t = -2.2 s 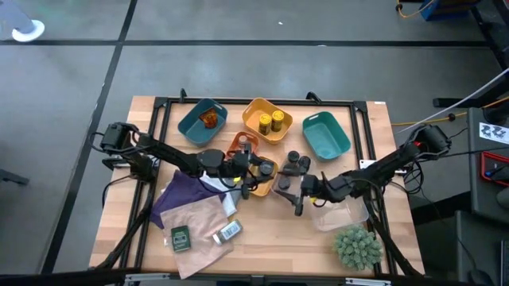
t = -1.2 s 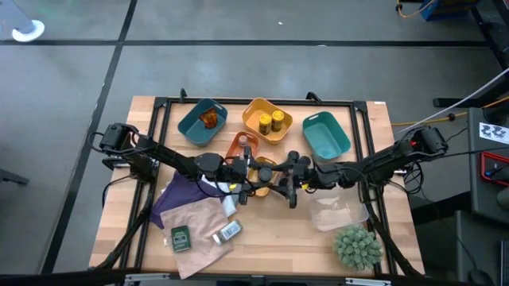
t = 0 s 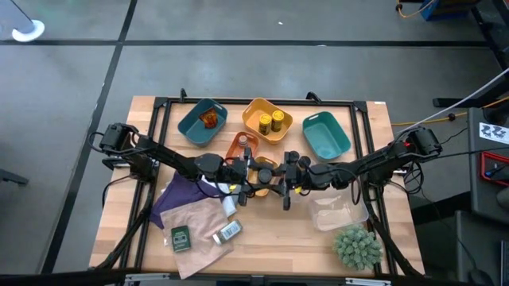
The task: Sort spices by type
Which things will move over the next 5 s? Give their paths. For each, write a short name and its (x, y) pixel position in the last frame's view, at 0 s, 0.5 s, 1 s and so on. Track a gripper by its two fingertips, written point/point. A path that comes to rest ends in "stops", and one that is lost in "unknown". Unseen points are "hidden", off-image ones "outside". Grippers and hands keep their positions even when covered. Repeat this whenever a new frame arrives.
spice jar with dark gray lid: (265, 178) (267, 178) (278, 177) (299, 176) (305, 170) (304, 174) (301, 177) (301, 179) (300, 182) (298, 184) (297, 185)
robot's left gripper: (274, 171)/(273, 184) (272, 167)/(271, 183) (269, 164)/(268, 180) (266, 163)/(265, 179) (266, 163)/(265, 179) (266, 164)/(265, 179) (266, 165)/(265, 180) (266, 165)/(265, 180) (265, 167)/(265, 181) (255, 189)/(254, 203) (250, 198)/(249, 211)
robot's right gripper: (260, 185)/(260, 176) (263, 185)/(264, 176) (274, 181)/(275, 172) (296, 181)/(299, 173) (303, 174)/(307, 168) (298, 177)/(303, 171) (297, 179)/(301, 173) (296, 181)/(302, 172) (295, 183)/(302, 171) (290, 188)/(297, 174) (291, 184)/(298, 170)

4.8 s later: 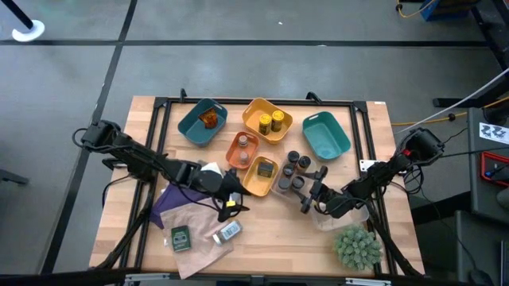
robot's left gripper: (251, 196)/(250, 209) (240, 204)/(237, 218) (196, 235)/(203, 242) (173, 239)/(185, 243) (178, 235)/(190, 238) (182, 231)/(193, 235) (190, 224)/(200, 229) (198, 217)/(206, 224) (201, 215)/(209, 222) stops
robot's right gripper: (289, 187)/(297, 173) (292, 182)/(300, 168) (292, 187)/(297, 171) (291, 192)/(295, 176) (289, 213)/(288, 194) (262, 232)/(255, 215) (244, 237)/(235, 222) (238, 238)/(230, 223) (239, 232)/(232, 217) stops

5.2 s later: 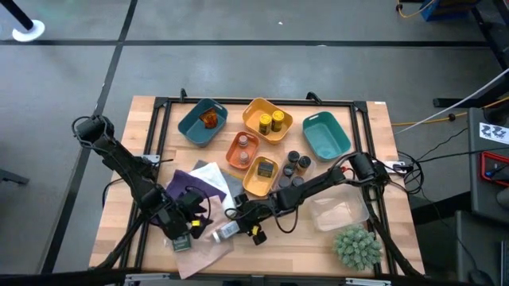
white-capped spice bottle with barcode label: (227, 231) (224, 222) (216, 213) (214, 210) (214, 210) (227, 202) (240, 194) (256, 185) (284, 170) (301, 148) (308, 138)
robot's left gripper: (208, 212)/(213, 222) (210, 216)/(212, 229) (212, 212)/(213, 226) (213, 208)/(214, 222) (214, 207)/(215, 218) (215, 206)/(217, 217) (231, 195)/(233, 205) (254, 183)/(254, 193) (281, 169)/(282, 179) (297, 141)/(299, 150) (310, 135)/(311, 144)
robot's right gripper: (236, 231)/(232, 220) (231, 225)/(228, 214) (223, 214)/(221, 202) (222, 213)/(221, 201) (222, 213)/(221, 201) (226, 215)/(223, 199) (256, 192)/(254, 174) (290, 166)/(294, 147) (308, 147)/(319, 133) (321, 142)/(333, 129) (335, 134)/(347, 123)

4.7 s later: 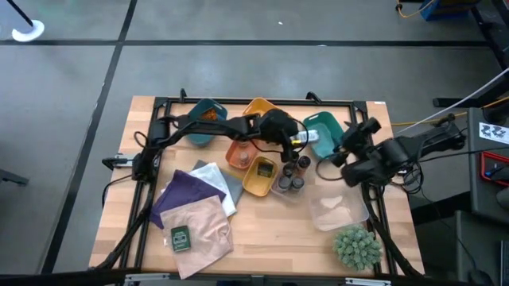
white-capped spice bottle with barcode label: (305, 137) (311, 139) (314, 140) (313, 141) (311, 142) (308, 142) (309, 148) (310, 153) (310, 154) (312, 148) (317, 127)
robot's left gripper: (302, 137)/(304, 146) (311, 135)/(312, 144) (314, 140)/(314, 150) (313, 140)/(314, 149) (313, 139)/(314, 149) (313, 137)/(314, 146) (315, 146)/(315, 156) (316, 152)/(315, 162) (316, 150)/(315, 164) (295, 140)/(294, 154) (278, 135)/(277, 148)
robot's right gripper: (330, 136)/(343, 123) (331, 138)/(343, 127) (327, 138)/(339, 127) (323, 139)/(335, 128) (321, 141)/(333, 131) (321, 143)/(330, 130) (318, 158)/(323, 143) (314, 164)/(318, 149) (315, 161)/(317, 150) (318, 151)/(321, 141) (315, 134)/(321, 126)

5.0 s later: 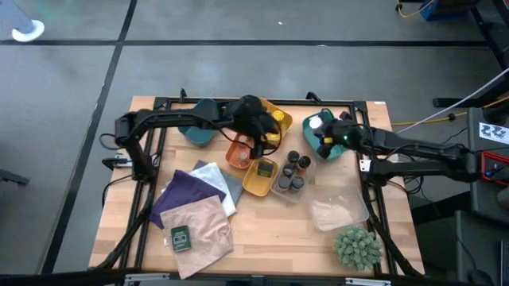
white-capped spice bottle with barcode label: (317, 127) (322, 121) (322, 124) (322, 125) (321, 126) (316, 127) (311, 129) (311, 133) (313, 137) stops
robot's left gripper: (278, 135)/(277, 148) (266, 139)/(265, 152) (266, 141)/(266, 153) (266, 141)/(266, 154) (266, 141)/(266, 154) (266, 141)/(266, 154) (266, 143)/(266, 156) (266, 143)/(266, 156) (264, 142)/(264, 154) (214, 170)/(217, 180) (184, 204)/(193, 212)

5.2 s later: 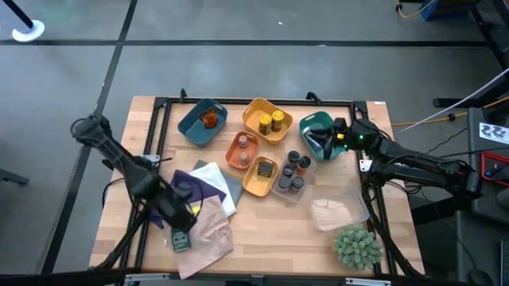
robot's left gripper: (179, 214)/(188, 223) (182, 241)/(189, 251) (181, 251)/(182, 252) (183, 248)/(183, 248) (185, 253)/(185, 253) (184, 256)/(184, 256) (185, 256)/(185, 256) (187, 250)/(187, 250) (179, 248)/(179, 248) stops
robot's right gripper: (309, 134)/(311, 131) (305, 142)/(306, 138) (304, 154)/(304, 149) (304, 162)/(304, 157) stops

